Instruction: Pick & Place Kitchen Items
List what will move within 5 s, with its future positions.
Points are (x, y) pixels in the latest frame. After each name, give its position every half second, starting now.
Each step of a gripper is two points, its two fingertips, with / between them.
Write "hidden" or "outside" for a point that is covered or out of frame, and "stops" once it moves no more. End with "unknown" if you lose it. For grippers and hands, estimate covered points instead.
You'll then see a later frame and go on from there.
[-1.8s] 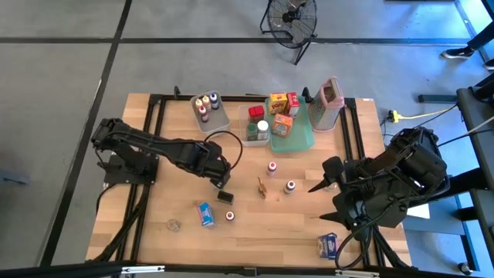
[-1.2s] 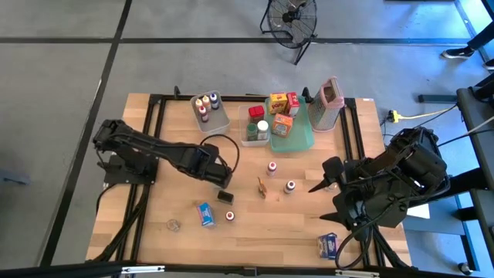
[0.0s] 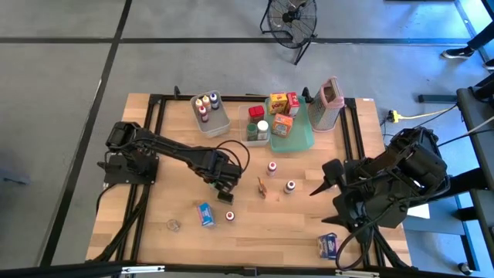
green carton: (217, 176) (217, 176) (234, 162) (250, 148) (261, 142) (264, 137) (264, 136) (264, 136) (265, 135) (267, 133) (270, 130)
robot's left gripper: (209, 176)/(219, 182) (212, 177)/(215, 181) (215, 152)/(218, 156) (241, 141)/(243, 146) (253, 142)/(253, 148) (254, 138)/(255, 144) (254, 139)/(254, 145) (254, 139)/(254, 145) (254, 139)/(254, 145) (254, 137)/(255, 145) (252, 128)/(254, 142)
robot's right gripper: (322, 220)/(311, 195) (324, 225)/(312, 200) (311, 208)/(303, 182) (292, 177)/(291, 151) (280, 161)/(282, 133) (263, 150)/(264, 123) (260, 154)/(258, 128) (260, 151)/(257, 128) (259, 146)/(258, 135) (260, 145)/(259, 136) (277, 137)/(277, 128)

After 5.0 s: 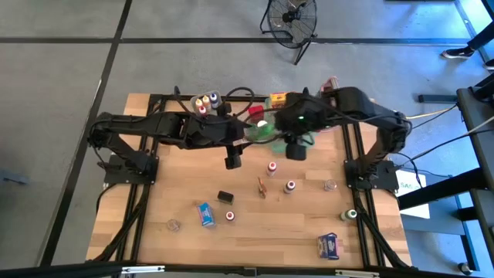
green carton: (270, 130) (287, 137) (304, 144) (315, 147) (301, 136) (292, 131) (291, 130) (289, 130) (285, 130) (281, 126) (280, 122)
orange box: hidden hidden hidden (282, 125) (281, 125) (281, 123) (282, 122) (283, 121) (283, 119) (283, 117) (283, 112)
robot's left gripper: (252, 128)/(254, 142) (240, 132)/(242, 145) (230, 142)/(233, 155) (223, 144)/(224, 157) (200, 116)/(199, 128) (210, 115)/(207, 127) (208, 108)/(207, 119) stops
robot's right gripper: (277, 137)/(277, 128) (341, 119)/(342, 110) (353, 139)/(351, 131) (314, 151)/(314, 144) (304, 136)/(305, 130) (291, 132)/(293, 128) (293, 130)/(295, 125) (292, 132)/(294, 128) (285, 131)/(286, 126) (279, 127)/(281, 122) (281, 122)/(283, 118)

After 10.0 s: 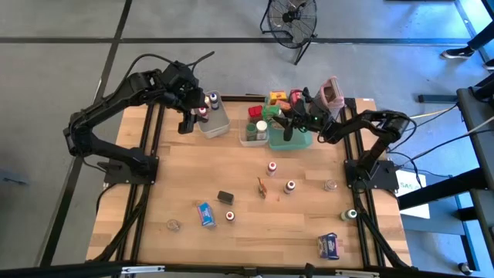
green carton: (273, 117) (276, 120) (279, 122) (281, 124) stops
robot's left gripper: (208, 109)/(207, 120) (208, 109)/(207, 120) (209, 108)/(207, 120) (208, 109)/(207, 120) (208, 109)/(207, 120) (207, 111)/(206, 122) (210, 122)/(209, 132) (223, 130)/(221, 141) (225, 141)/(225, 153) (232, 152)/(230, 164) (231, 154)/(230, 166)
robot's right gripper: (273, 117)/(275, 112) (273, 117)/(277, 112) (272, 118)/(277, 110) (271, 114)/(275, 105) (283, 120)/(282, 107) (297, 147)/(295, 133) (299, 182)/(297, 169) (303, 182)/(301, 169) (301, 195)/(299, 182) (295, 195)/(296, 183) (290, 192)/(292, 180)

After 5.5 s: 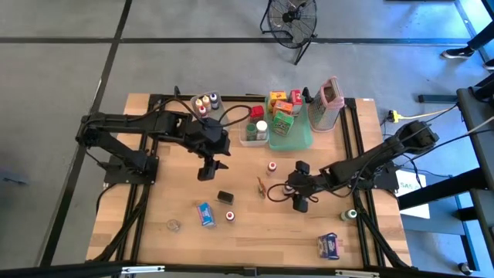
purple bottle with white cap: (289, 187) (289, 187) (283, 182) (276, 175) (270, 166) (266, 153) (264, 152) (264, 152) (264, 150) (264, 143) (263, 137)
robot's left gripper: (230, 156)/(228, 168) (229, 156)/(227, 168) (230, 156)/(227, 168) (245, 150)/(241, 163) (252, 150)/(247, 164) (252, 152)/(250, 165) (259, 152)/(258, 164) (265, 151)/(263, 164) (265, 154)/(264, 160) (262, 146)/(262, 152) (266, 138)/(266, 145)
robot's right gripper: (284, 195)/(286, 183) (282, 190)/(283, 183) (278, 189)/(278, 181) (273, 180)/(271, 172) (263, 174)/(261, 166) (264, 159)/(261, 150) (259, 159)/(256, 149) (260, 159)/(257, 150) (260, 159)/(257, 149) (260, 148)/(260, 133) (255, 142)/(255, 125)

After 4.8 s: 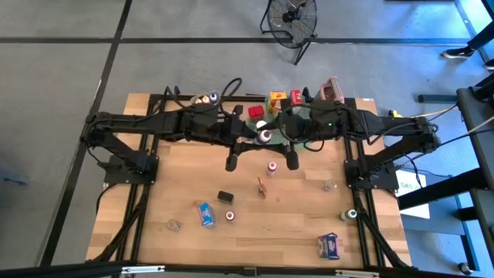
purple bottle with white cap: (262, 138) (265, 134) (267, 139) (269, 144) (272, 148) (268, 164) stops
robot's left gripper: (265, 141)/(264, 147) (268, 136)/(267, 143) (268, 136)/(267, 143) (265, 130)/(264, 146) (243, 125)/(240, 142) (254, 138)/(249, 152) (251, 149)/(245, 161) (255, 149)/(248, 160) (261, 154)/(253, 164) (262, 150)/(255, 161) (263, 154)/(257, 161)
robot's right gripper: (257, 144)/(257, 128) (255, 141)/(253, 125) (254, 138)/(253, 129) (255, 138)/(254, 129) (264, 155)/(262, 148) (261, 175)/(258, 171) (259, 171)/(256, 168) stops

